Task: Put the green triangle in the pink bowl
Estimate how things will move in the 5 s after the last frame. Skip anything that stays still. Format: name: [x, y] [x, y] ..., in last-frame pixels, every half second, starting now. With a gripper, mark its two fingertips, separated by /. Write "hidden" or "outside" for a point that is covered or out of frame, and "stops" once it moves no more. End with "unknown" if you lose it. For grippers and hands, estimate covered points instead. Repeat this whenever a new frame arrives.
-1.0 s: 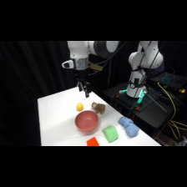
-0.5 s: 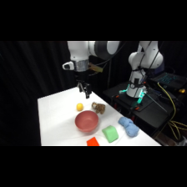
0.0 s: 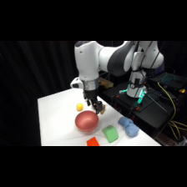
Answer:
green triangular block: [110, 134] [110, 134] [110, 134] [110, 134] [110, 134] [110, 134] [109, 134] [107, 129] [97, 121] [92, 118] [88, 115]
black robot gripper: [89, 106]/[97, 114] [99, 115]/[110, 124] [104, 120]/[116, 130] [104, 126]/[116, 135] [104, 129]/[114, 137] [106, 130]/[113, 136] [107, 131]/[111, 135] [104, 127]/[108, 130] [95, 119]/[98, 123] [90, 116]/[93, 120] [85, 113]/[88, 117]

